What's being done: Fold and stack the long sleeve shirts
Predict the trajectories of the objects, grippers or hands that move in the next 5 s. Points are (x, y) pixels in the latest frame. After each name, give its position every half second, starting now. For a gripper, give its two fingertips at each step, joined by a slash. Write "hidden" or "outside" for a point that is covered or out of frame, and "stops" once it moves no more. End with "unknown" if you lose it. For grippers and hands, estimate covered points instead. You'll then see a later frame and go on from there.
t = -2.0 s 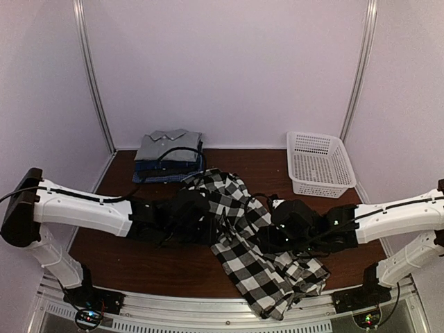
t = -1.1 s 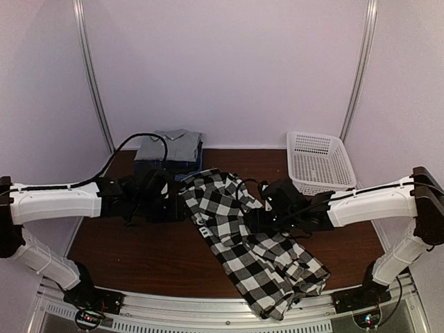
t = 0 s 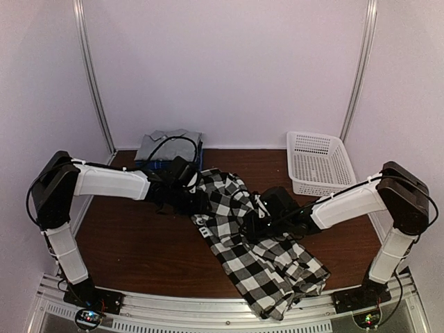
black and white checkered shirt: (251, 242) (251, 242) (251, 240) (252, 232) (253, 233) (254, 234) (252, 241) stops
robot's left gripper: (199, 210)/(212, 209) (199, 209)/(209, 208) (202, 192)/(211, 190) (203, 190)/(209, 188) (210, 203)/(214, 202) (214, 202)/(218, 200) (210, 202)/(214, 201) (200, 212)/(206, 210) (205, 203)/(214, 200) (214, 200)/(218, 198) (216, 195)/(216, 195)
robot's right gripper: (239, 230)/(250, 230) (239, 223)/(239, 223) (248, 161)/(248, 161) (257, 126)/(257, 126) (278, 134)/(278, 134) (276, 154)/(276, 154) (239, 203)/(239, 203) (244, 241)/(244, 241) (244, 244)/(244, 244) (246, 248)/(246, 248) (246, 255)/(246, 255)

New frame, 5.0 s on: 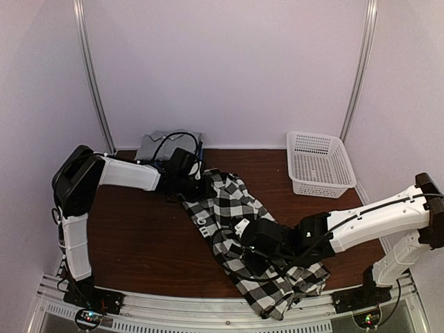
robot's left gripper: (216, 195)/(216, 195) (212, 203)/(212, 203) (207, 206)/(211, 205) (206, 204)/(211, 202) (206, 204)/(210, 202) (207, 203)/(210, 203) (208, 203)/(209, 203) (208, 206)/(208, 206) (201, 204)/(205, 203) (181, 191)/(187, 189) (182, 199)/(188, 198)
robot's right gripper: (246, 254)/(246, 254) (253, 266)/(253, 266) (248, 273)/(260, 263) (259, 261)/(268, 257) (259, 269)/(267, 267) (262, 269)/(263, 269) (265, 269)/(265, 269) (269, 275)/(269, 275) (258, 256)/(267, 253) (235, 201)/(240, 200) (240, 208)/(244, 208)

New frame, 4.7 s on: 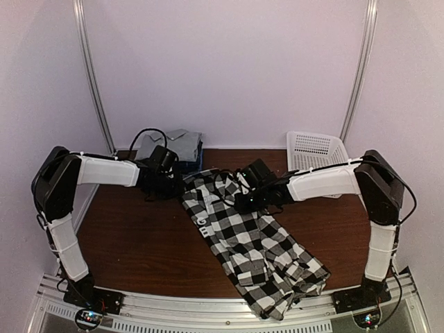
black and white checkered shirt: (251, 242) (258, 244) (263, 244) (265, 243) (265, 243) (265, 243) (250, 232) (235, 222) (231, 219) stops
robot's left gripper: (178, 194)/(184, 192) (189, 196)/(194, 194) (222, 174)/(227, 173) (210, 182)/(218, 181) (219, 215)/(227, 215) (226, 220)/(228, 220) (215, 209)/(215, 209) (203, 185)/(209, 184) (187, 194)/(197, 193) (176, 251)/(185, 251) (182, 266)/(191, 266)
robot's right gripper: (235, 206)/(239, 205) (246, 211)/(250, 210) (262, 204)/(268, 204) (264, 202)/(271, 201) (272, 219)/(279, 217) (271, 218)/(278, 217) (260, 213)/(266, 212) (246, 199)/(254, 197) (240, 194)/(251, 192) (218, 223)/(229, 219) (209, 233)/(219, 230)

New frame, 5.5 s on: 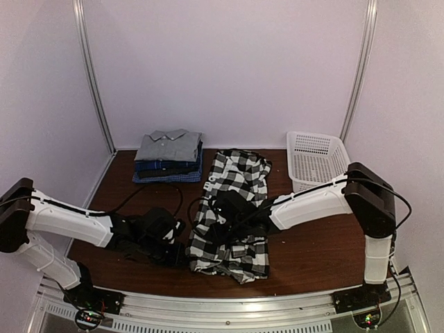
robot's left gripper: (187, 262)/(188, 262) (181, 265)/(181, 265) (179, 257)/(187, 259) (201, 260)/(207, 261) (203, 273)/(209, 274) (191, 229)/(201, 229) (195, 231)/(204, 230) (196, 232)/(203, 232) (201, 238)/(201, 238) (199, 241)/(199, 241) (195, 244)/(200, 244)
robot's right gripper: (209, 237)/(218, 234) (210, 237)/(218, 234) (212, 233)/(221, 230) (242, 243)/(250, 241) (243, 274)/(251, 271) (248, 256)/(259, 253) (260, 248)/(271, 246) (265, 245)/(276, 243) (265, 246)/(276, 245) (265, 249)/(275, 248) (268, 256)/(278, 255)

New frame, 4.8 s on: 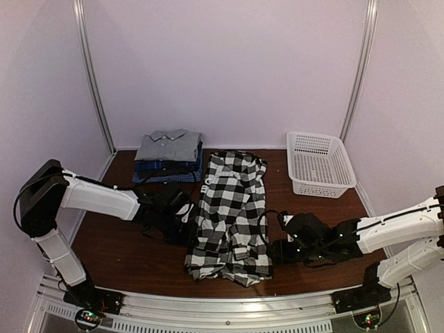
robot's left gripper: (198, 244)/(198, 244) (190, 241)/(199, 241) (187, 251)/(197, 250) (194, 256)/(197, 256) (195, 274)/(199, 274) (190, 267)/(200, 266) (199, 265)/(204, 263) (200, 267)/(200, 266) (199, 260)/(199, 260) stops
robot's right gripper: (267, 253)/(277, 252) (267, 260)/(278, 260) (263, 256)/(275, 257) (262, 257)/(268, 259) (274, 264)/(278, 265) (267, 262)/(277, 265) (259, 263)/(267, 265) (259, 266)/(261, 267) (257, 262)/(257, 262) (253, 265)/(258, 267) (253, 265)/(253, 266)

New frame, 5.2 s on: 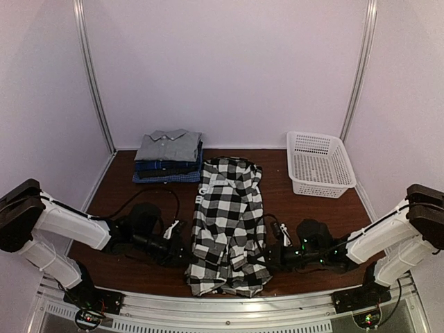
black and white checkered shirt: (229, 229) (229, 215) (229, 205) (230, 201) stops
robot's left gripper: (197, 261)/(197, 261) (196, 238)/(196, 238) (203, 220)/(203, 219) (197, 213)/(204, 202) (192, 215)/(202, 207) (184, 227)/(195, 222) (191, 240)/(202, 237) (202, 235)/(205, 234) (207, 208)/(207, 208) (197, 183)/(209, 177) (186, 195)/(195, 191)
robot's right gripper: (253, 260)/(253, 260) (252, 235)/(252, 235) (251, 221)/(251, 222) (250, 203)/(256, 213) (250, 209)/(262, 217) (260, 209)/(274, 213) (258, 235)/(272, 234) (256, 228)/(261, 227) (254, 206)/(254, 206) (251, 178)/(264, 180) (261, 193)/(268, 194)

